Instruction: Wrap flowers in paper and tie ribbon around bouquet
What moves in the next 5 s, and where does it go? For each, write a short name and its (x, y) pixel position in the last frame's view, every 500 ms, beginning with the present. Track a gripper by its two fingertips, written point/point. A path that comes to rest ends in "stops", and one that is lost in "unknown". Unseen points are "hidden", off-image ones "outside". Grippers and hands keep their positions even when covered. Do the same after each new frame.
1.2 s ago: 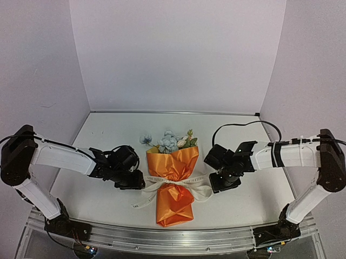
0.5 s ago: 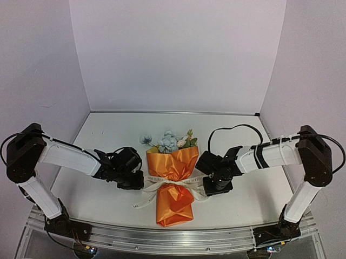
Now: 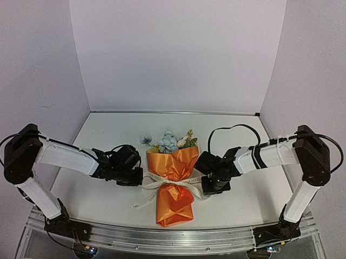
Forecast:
cream printed ribbon: (172, 186) (172, 186) (172, 186) (170, 184) (168, 182) (167, 180) (167, 180) (169, 181) stops
left gripper: (142, 179)/(141, 185) (143, 181)/(141, 185) (142, 182)/(141, 185) (136, 177)/(135, 180) (131, 172)/(131, 174) (129, 169)/(128, 171) (129, 165)/(128, 168) (130, 152)/(129, 154) (129, 138)/(129, 140) (123, 124)/(123, 126) (119, 120)/(119, 122)
right gripper: (205, 194)/(204, 189) (205, 194)/(204, 189) (206, 193)/(205, 189) (208, 191)/(207, 187) (209, 190)/(209, 186) (209, 189)/(208, 185) (211, 188)/(210, 184) (214, 187)/(212, 176) (222, 186)/(219, 171) (241, 185)/(236, 173) (245, 187)/(240, 174)

